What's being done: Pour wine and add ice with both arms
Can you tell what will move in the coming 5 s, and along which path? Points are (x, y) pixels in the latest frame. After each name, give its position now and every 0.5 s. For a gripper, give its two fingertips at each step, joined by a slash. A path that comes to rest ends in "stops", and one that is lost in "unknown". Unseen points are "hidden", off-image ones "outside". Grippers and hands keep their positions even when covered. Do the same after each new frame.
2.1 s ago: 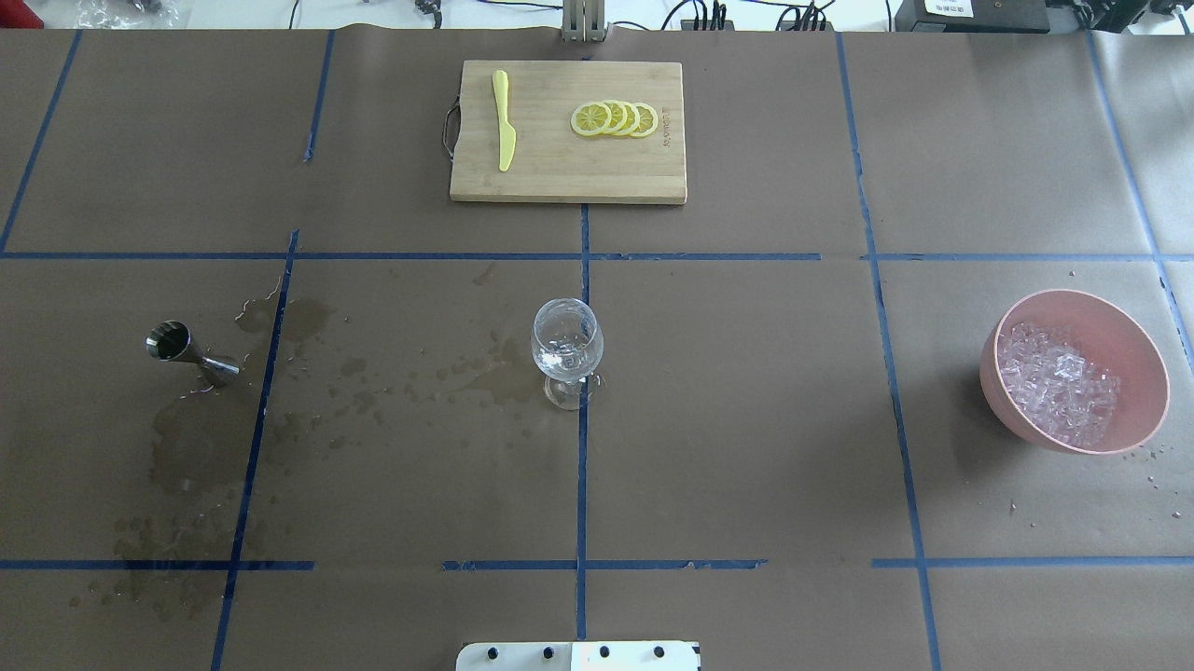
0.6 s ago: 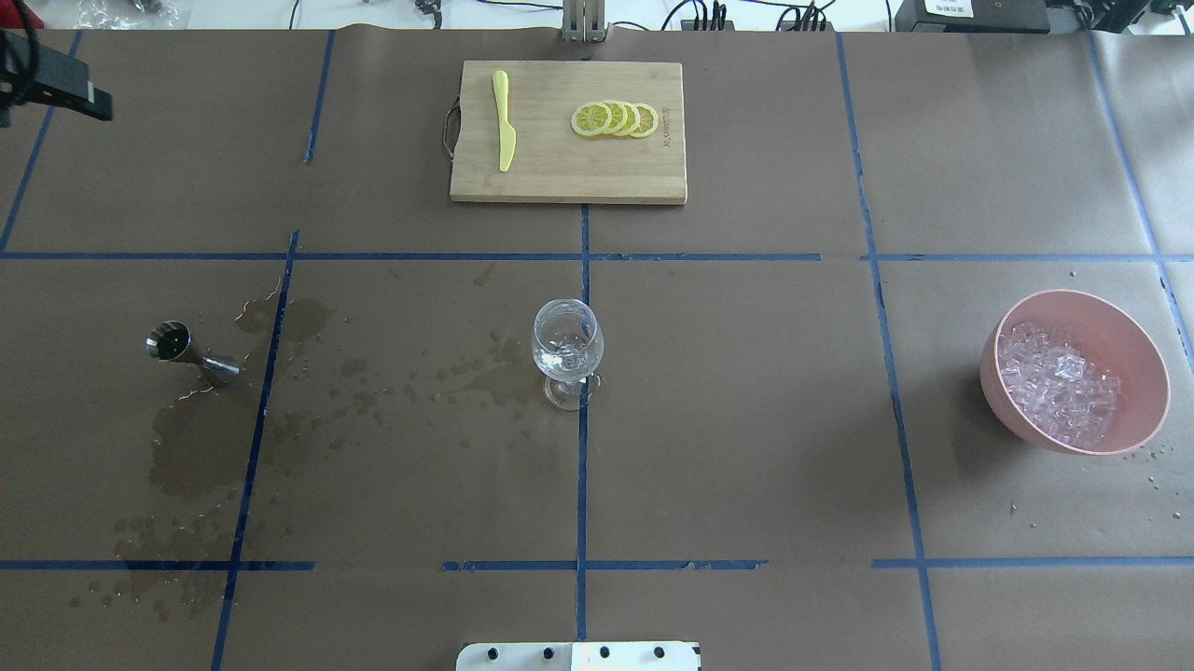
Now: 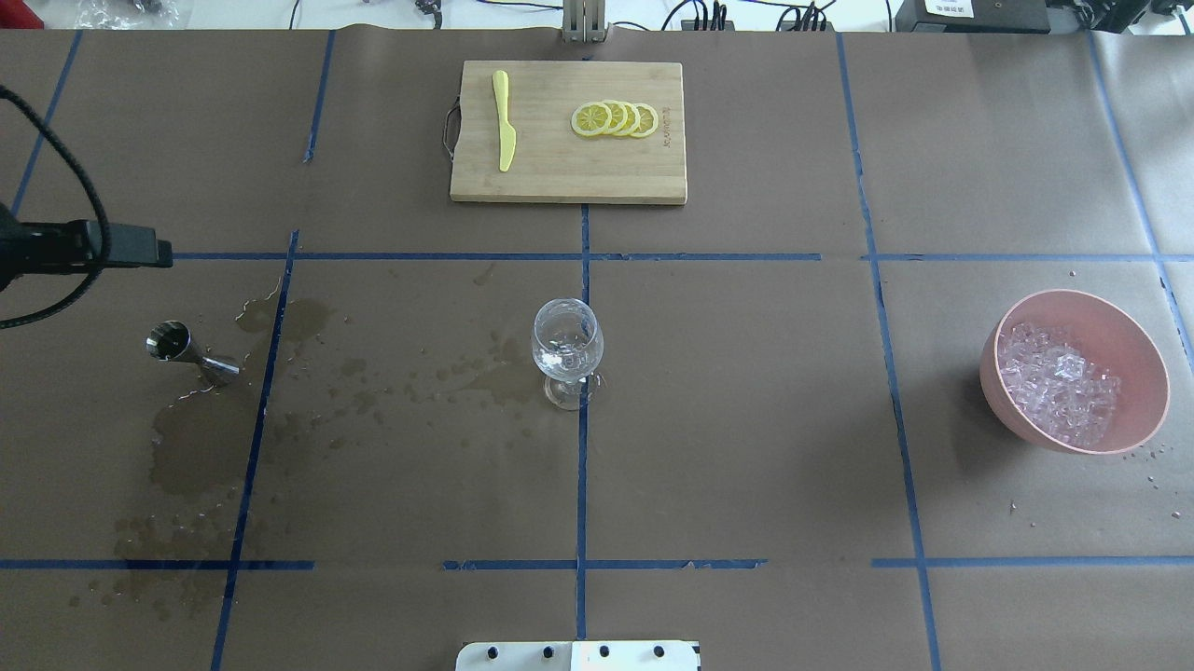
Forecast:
robot's left gripper: (71, 261)/(164, 255) outside/(75, 307) (68, 377)/(154, 366) (106, 384)/(188, 375) (131, 387)/(205, 380) (167, 382)/(237, 376) (162, 375)/(232, 369) (150, 361)/(222, 355) (161, 356)/(224, 351) (177, 351)/(216, 348) (190, 339)/(205, 337)

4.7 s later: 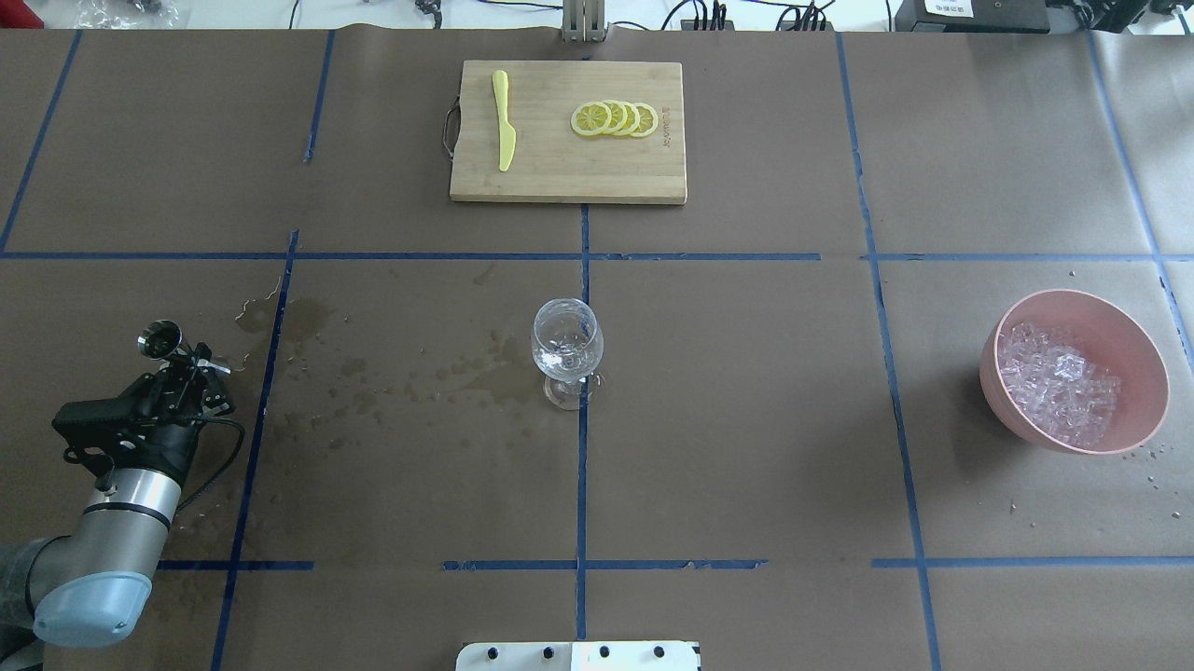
steel jigger: (183, 350) (174, 327) (173, 284) (173, 238) (263, 210) (359, 195) (426, 213) (480, 255) (498, 290) (507, 300) (503, 300)
robot's left gripper: (183, 349)/(210, 347) (186, 325)/(202, 324) (155, 273)/(172, 274) (185, 231)/(203, 232) (275, 200)/(294, 203) (371, 188)/(389, 192) (435, 214)/(453, 220) (474, 251)/(492, 258) (482, 276)/(499, 285) (487, 279)/(502, 290) (492, 277)/(503, 290)

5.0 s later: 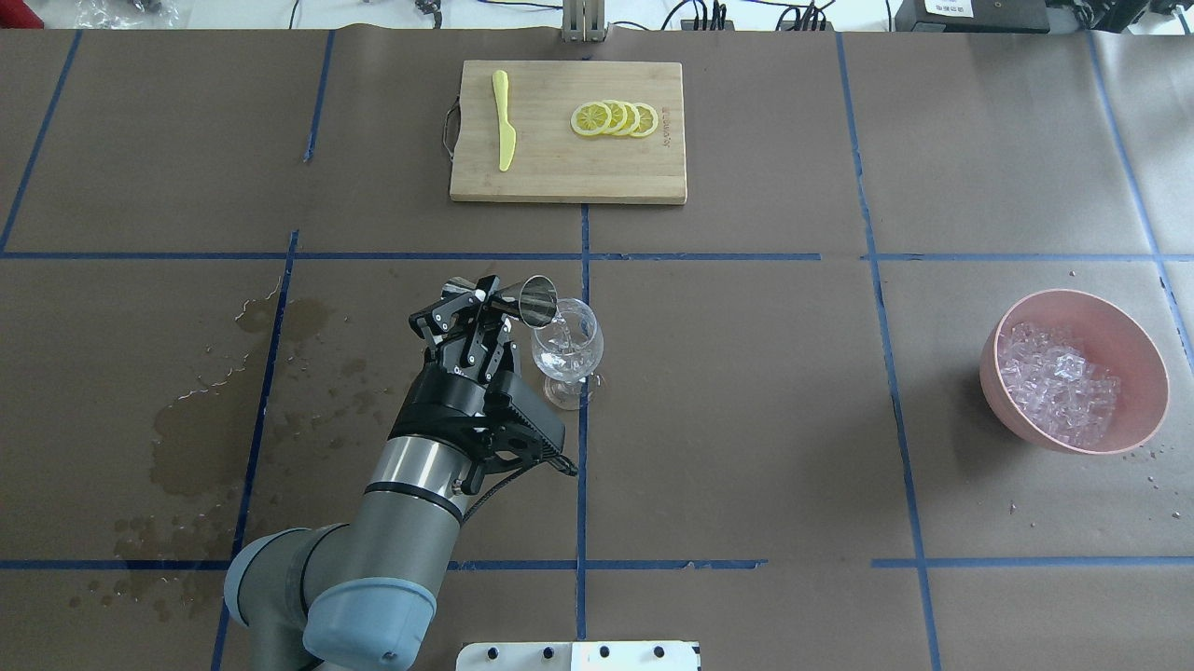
steel jigger: (504, 300) (501, 294) (498, 288) (496, 281) (496, 275) (495, 282) (495, 282) (476, 275) (433, 276) (383, 286) (326, 301)
robot's left gripper: (492, 277)/(503, 290) (495, 274)/(503, 288) (494, 264)/(498, 278) (491, 255)/(492, 269) (491, 246)/(492, 260) (488, 255)/(494, 269) (485, 258)/(496, 271) (471, 244)/(487, 256) (430, 253)/(449, 262) (394, 267)/(413, 273) (332, 288)/(351, 293)

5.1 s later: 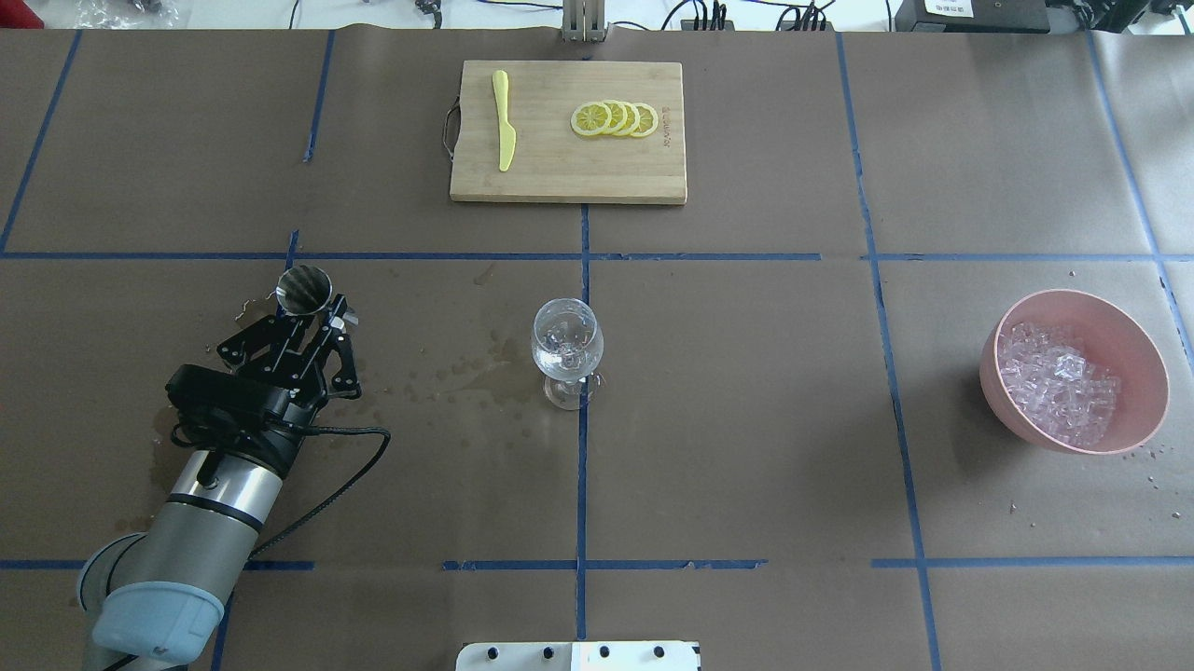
steel jigger: (315, 304) (292, 321) (278, 328) (261, 321) (254, 316) stops
robot's left gripper: (323, 292)/(341, 297) (295, 310)/(313, 315) (286, 318)/(303, 322) (271, 314)/(288, 317) (257, 300)/(274, 303) stops
robot's right gripper: outside outside (1169, 193)/outside (1067, 239)/(1149, 251) (1028, 300)/(1101, 314) (1026, 321)/(1099, 336) (1023, 345)/(1096, 359) (1029, 354)/(1097, 367) (1037, 358)/(1083, 368) (1048, 361)/(1067, 365) (1045, 348)/(1064, 352)

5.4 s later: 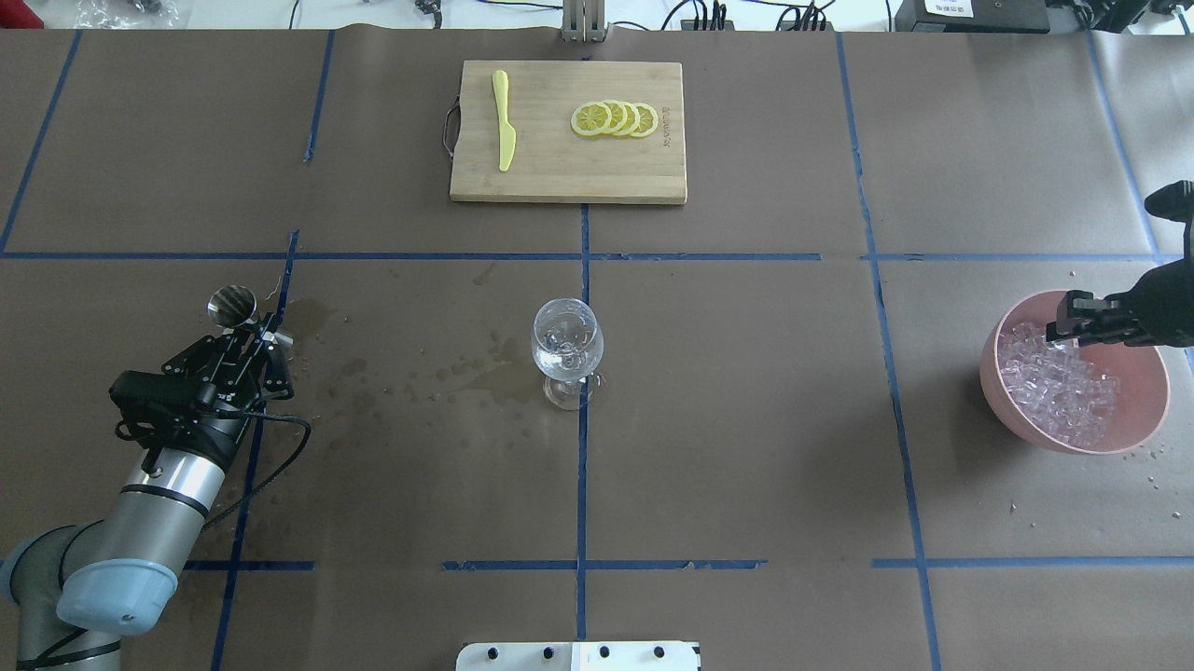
steel jigger: (248, 321) (230, 329) (209, 336) (209, 337) (212, 342) stops
robot's left gripper: (257, 313)/(273, 315) (233, 324)/(249, 326) (218, 328)/(234, 329) (219, 330)/(235, 331) (219, 333)/(235, 335) (217, 336)/(239, 338) (205, 339)/(247, 343) (188, 344)/(255, 350) (194, 350)/(264, 358) (187, 356)/(257, 366) (158, 378)/(227, 392)

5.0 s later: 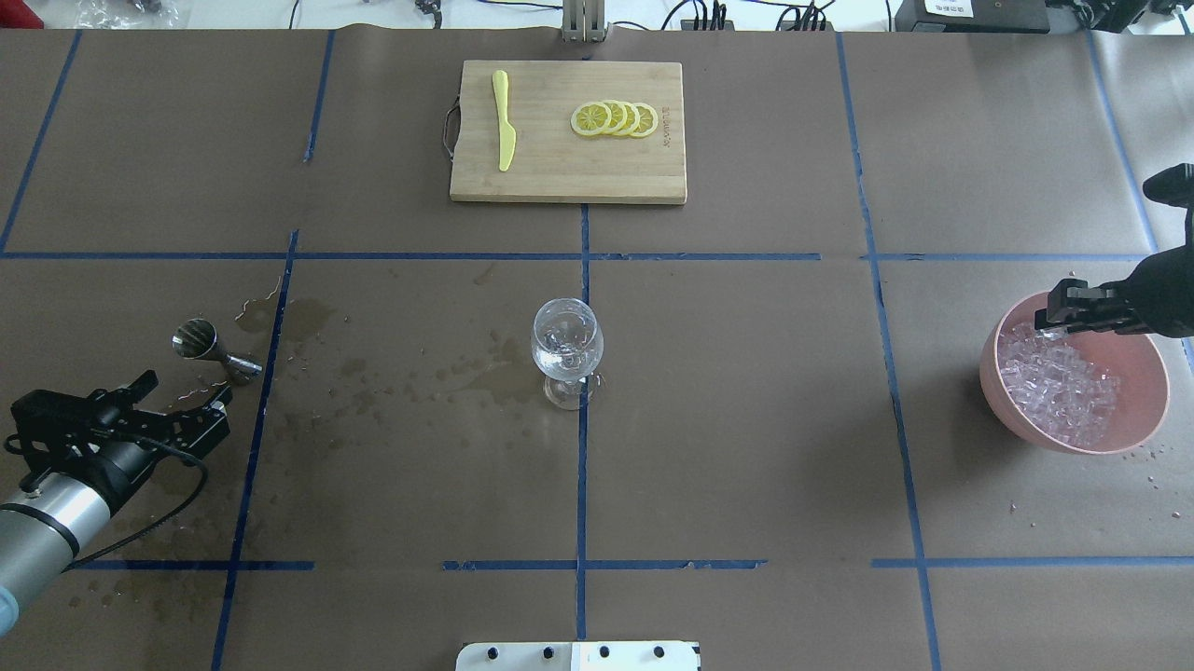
clear ice cube: (1050, 332) (1045, 331) (1003, 312) (908, 291) (795, 296) (689, 314) (627, 324) (583, 315) (571, 314) (565, 336) (565, 341)
robot's left gripper: (160, 374)/(229, 388) (166, 415)/(232, 435) (175, 433)/(243, 456) (119, 343)/(193, 378) (23, 178)/(103, 224) outside/(57, 189) outside/(56, 192) outside/(55, 193) outside/(54, 194) outside/(51, 196) outside
robot's right gripper: (1036, 321)/(1055, 324) (1034, 321)/(1053, 324) (988, 304)/(1006, 308) (894, 270)/(912, 276) (773, 279)/(792, 286) (677, 303)/(696, 310) (612, 314)/(632, 323) (567, 303)/(587, 312) (557, 305)/(578, 314) (534, 287)/(611, 320) (604, 250)/(683, 283)

